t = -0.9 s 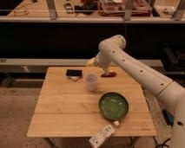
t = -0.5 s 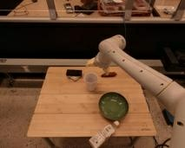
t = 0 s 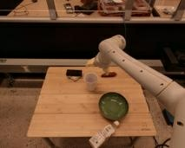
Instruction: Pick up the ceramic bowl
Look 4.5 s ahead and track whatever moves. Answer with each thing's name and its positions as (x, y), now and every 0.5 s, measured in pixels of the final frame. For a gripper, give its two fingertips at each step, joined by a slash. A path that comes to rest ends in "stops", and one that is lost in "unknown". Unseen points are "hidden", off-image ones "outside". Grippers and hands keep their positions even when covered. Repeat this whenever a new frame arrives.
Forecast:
green ceramic bowl: (114, 106) (114, 106) (114, 106) (114, 106) (114, 106) (114, 106) (114, 106) (113, 106) (109, 104) (107, 99)
robot's right gripper: (104, 74)/(87, 68) (104, 74)/(87, 68) (104, 74)/(87, 68) (117, 86)/(100, 78) (127, 101)/(110, 91) (127, 103)/(110, 93) (130, 108)/(114, 97) (126, 113)/(113, 104) (121, 111)/(117, 108) (118, 107)/(117, 107)

